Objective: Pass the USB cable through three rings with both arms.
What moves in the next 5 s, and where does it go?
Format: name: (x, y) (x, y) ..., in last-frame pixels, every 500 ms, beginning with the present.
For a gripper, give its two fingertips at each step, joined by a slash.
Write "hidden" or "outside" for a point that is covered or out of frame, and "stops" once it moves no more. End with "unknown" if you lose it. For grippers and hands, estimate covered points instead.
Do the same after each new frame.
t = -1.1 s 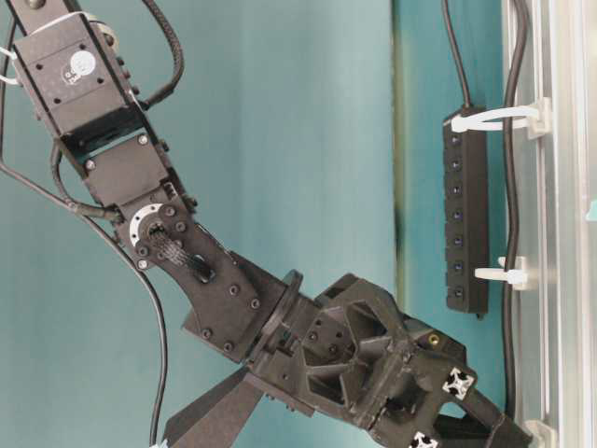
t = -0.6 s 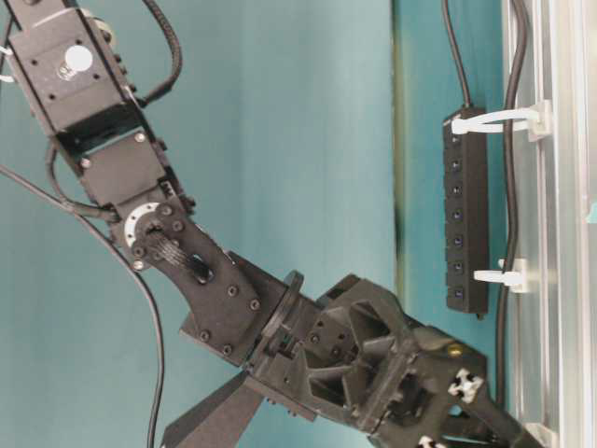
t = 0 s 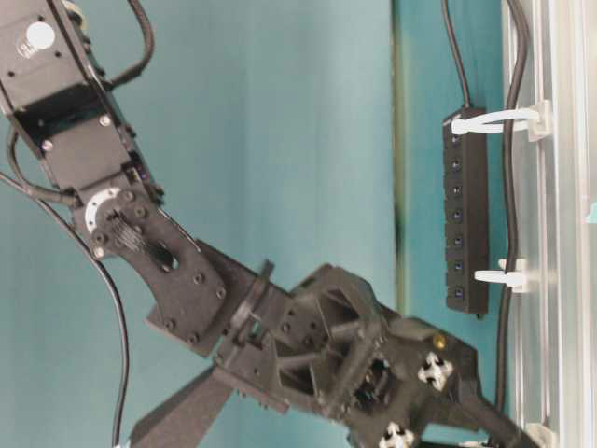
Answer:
aluminium frame with white rings: (552, 214) (552, 217) (552, 223) (552, 229) stops
black gripper: (537, 446)/(513, 444) (497, 381)/(481, 379) (490, 343)/(473, 340) (482, 304)/(465, 301) (440, 203)/(404, 209) (392, 168)/(355, 174) (386, 164)/(350, 171) (382, 168)/(350, 172) (371, 179)/(350, 183) (359, 191)/(350, 195) (353, 197)/(344, 200)

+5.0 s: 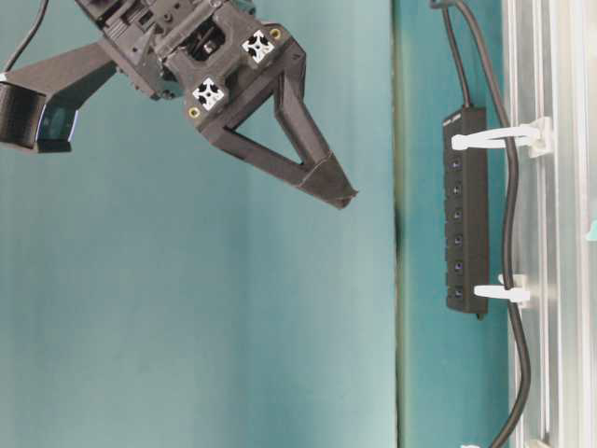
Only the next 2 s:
black gripper: (353, 197)/(344, 200) (348, 202)/(340, 204) (345, 205)/(336, 208) (355, 197)/(346, 201) (372, 181)/(363, 185)

